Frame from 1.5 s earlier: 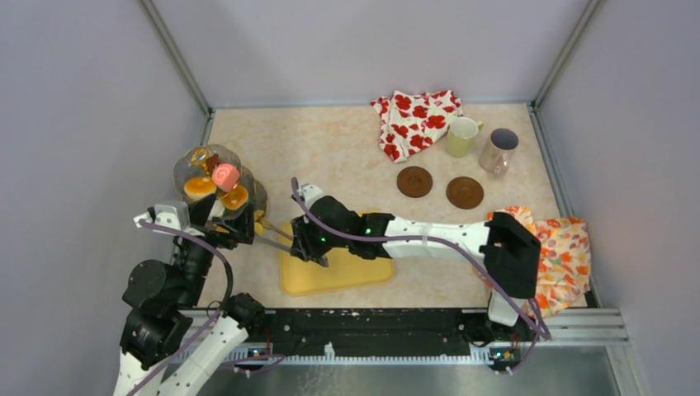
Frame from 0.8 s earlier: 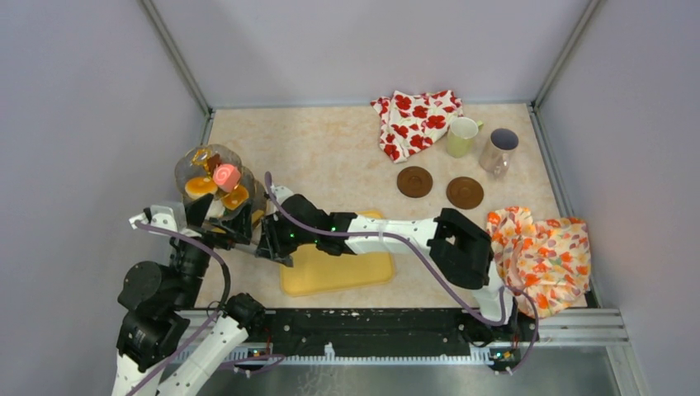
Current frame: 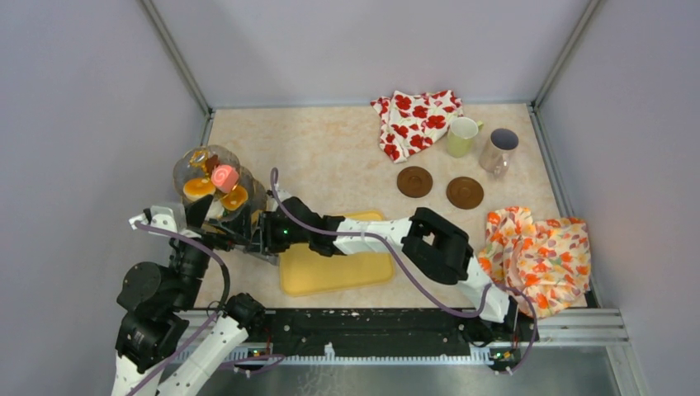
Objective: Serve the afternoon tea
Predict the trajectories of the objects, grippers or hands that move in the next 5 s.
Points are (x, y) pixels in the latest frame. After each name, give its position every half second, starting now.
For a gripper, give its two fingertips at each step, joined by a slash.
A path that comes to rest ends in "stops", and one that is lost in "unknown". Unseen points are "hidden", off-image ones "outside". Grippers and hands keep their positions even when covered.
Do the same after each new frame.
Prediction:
metal tongs: (244, 242) (241, 239) (238, 237) (241, 236) (264, 242) (290, 243) (321, 222) (354, 179) (355, 175) stops
robot's left gripper: (213, 193)/(251, 198) (213, 193)/(251, 198) (214, 193)/(252, 198) (215, 193)/(253, 198) (216, 193)/(253, 198) (222, 194)/(259, 199) (232, 194)/(268, 199) (251, 202)/(285, 208) stops
robot's right gripper: (246, 249)/(253, 249) (240, 240)/(247, 240) (238, 236)/(246, 238) (238, 236)/(246, 238) (256, 244)/(263, 245) (290, 251)/(297, 251) (329, 231)/(338, 229) (354, 186)/(364, 184) (348, 170)/(360, 169) (347, 179)/(359, 178) (341, 180)/(369, 179)

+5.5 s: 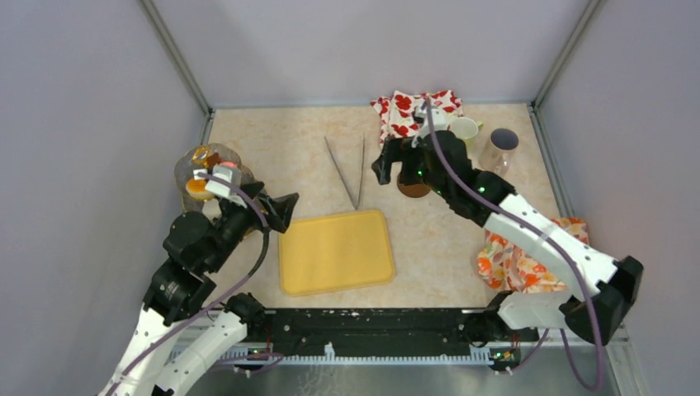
shiny pinkish-grey mug: (499, 152) (499, 152) (499, 152) (499, 152) (499, 152) (498, 151) (498, 148) (499, 151) (483, 170) (474, 178) (469, 182)
robot's left gripper: (265, 182)/(298, 193) (281, 183)/(312, 194) (290, 196)/(320, 208) (285, 195)/(315, 208) stops
robot's right gripper: (374, 165)/(406, 161) (428, 186)/(464, 184) (468, 170)/(503, 177) (491, 169)/(509, 173) (493, 160)/(510, 163) (495, 161)/(503, 162) (500, 159)/(504, 160) (500, 162)/(505, 163) (481, 183)/(485, 184) (471, 190)/(476, 191) (470, 193)/(475, 194)

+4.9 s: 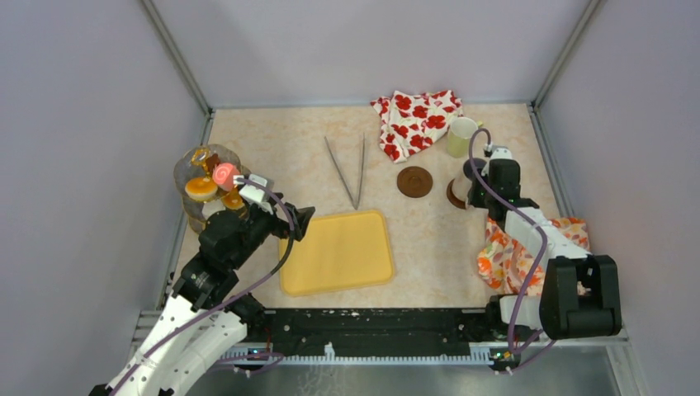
metal tongs: (350, 172) (350, 172) (350, 172) (350, 172) (350, 172) (350, 172) (351, 171) (350, 170) (351, 167) (352, 171) (351, 187)
robot's left gripper: (284, 194)/(314, 207) (284, 194)/(314, 207) (286, 195)/(316, 207) (312, 179)/(341, 183) (335, 185)/(364, 186) (339, 179)/(367, 179) (338, 177)/(364, 177) (338, 171)/(361, 171) (338, 171)/(359, 173) (340, 174)/(360, 177) (338, 174)/(358, 180)
robot's right gripper: (470, 193)/(475, 194) (468, 191)/(480, 192) (471, 172)/(497, 177) (470, 161)/(503, 168) (464, 166)/(495, 171) (463, 169)/(494, 171) stops

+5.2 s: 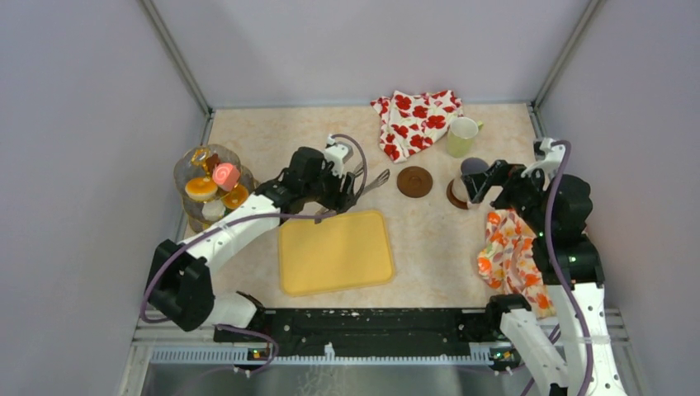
metal tongs: (351, 194) (341, 224) (337, 237) (337, 241) (337, 246) stops
robot's left gripper: (339, 192)/(356, 202) (331, 222)/(342, 239) (330, 238)/(338, 259) (328, 237)/(335, 262) (327, 229)/(336, 258) (328, 187)/(347, 215) (311, 189)/(339, 203) (309, 203)/(336, 218) (310, 205)/(337, 221) stops
robot's right gripper: (463, 174)/(493, 174) (464, 174)/(494, 175) (463, 174)/(493, 173) (466, 170)/(496, 169) (465, 167)/(494, 168) (461, 154)/(491, 160) (469, 139)/(484, 144) (470, 128)/(481, 134) (470, 130)/(477, 133) (474, 136)/(474, 136) (468, 126)/(468, 126)

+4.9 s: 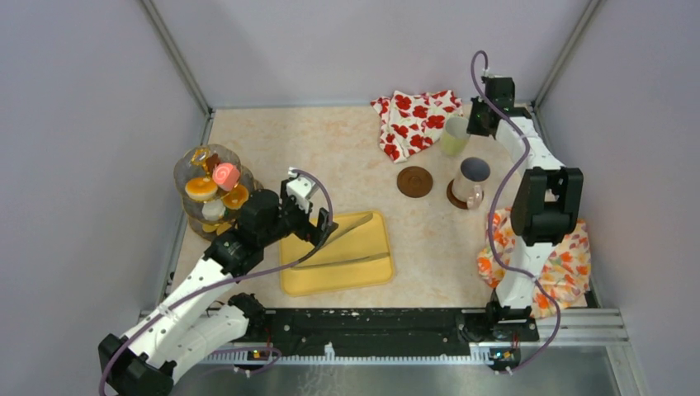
light green mug: (456, 135) (433, 139) (424, 165) (412, 167) stops
robot's left gripper: (313, 205)/(337, 224) (313, 205)/(337, 225) (313, 206)/(337, 226) (314, 206)/(338, 226) (314, 206)/(338, 226) (314, 206)/(338, 226) (314, 206)/(338, 226) (314, 206)/(337, 226) (311, 197)/(336, 215) (303, 180)/(331, 195) (294, 188)/(321, 201)
robot's right gripper: (469, 130)/(469, 130) (444, 129)/(444, 129) (431, 151)/(431, 151) (418, 152)/(418, 152) (420, 156)/(420, 156) (420, 157)/(421, 156) (421, 158)/(424, 156) (412, 156)/(432, 144) (418, 146)/(446, 143) (443, 184)/(472, 186) (452, 192)/(480, 193)

